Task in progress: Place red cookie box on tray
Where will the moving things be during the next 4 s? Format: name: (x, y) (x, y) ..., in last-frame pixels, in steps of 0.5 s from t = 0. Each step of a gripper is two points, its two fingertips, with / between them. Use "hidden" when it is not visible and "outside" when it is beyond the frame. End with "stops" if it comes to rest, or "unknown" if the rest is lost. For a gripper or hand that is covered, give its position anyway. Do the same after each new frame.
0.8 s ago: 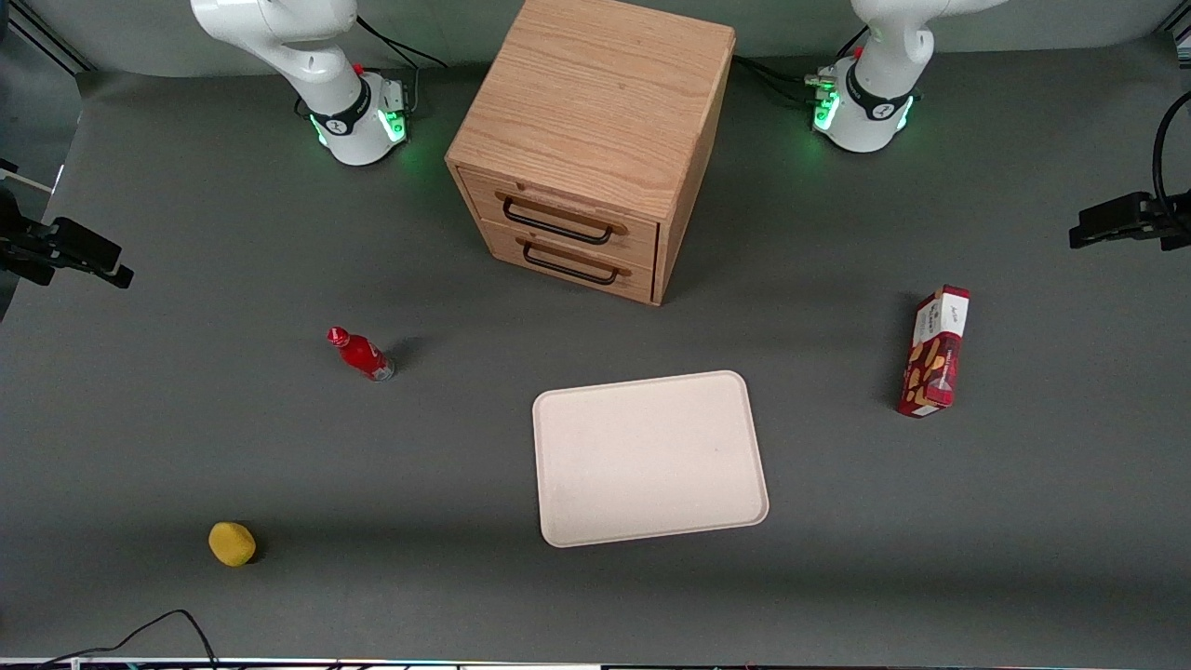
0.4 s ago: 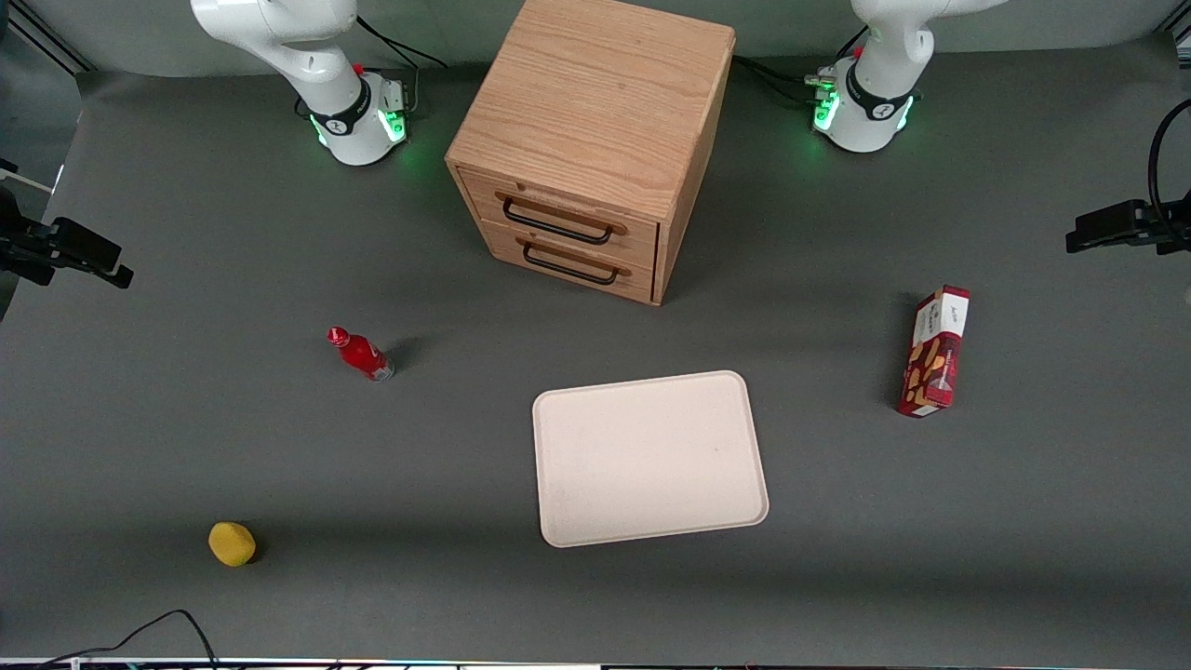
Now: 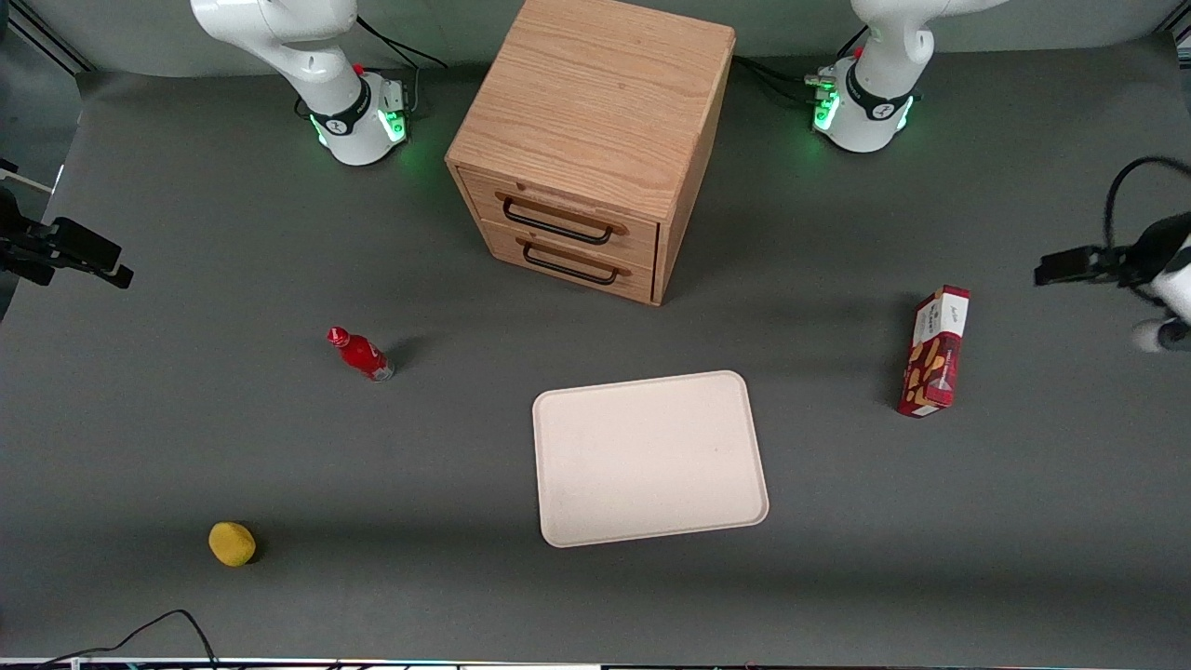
red cookie box: (934, 352) (934, 352) (934, 352) (961, 347) (966, 348) (830, 387) (743, 424) (728, 437) (728, 437)
gripper: (1039, 277)/(1116, 279) (941, 327)/(1000, 338) (909, 337)/(952, 348) (932, 347)/(942, 349) (985, 336)/(994, 337) (802, 357)/(810, 356) (734, 432)/(742, 431) (751, 426)/(802, 414) (953, 290)/(1028, 285)

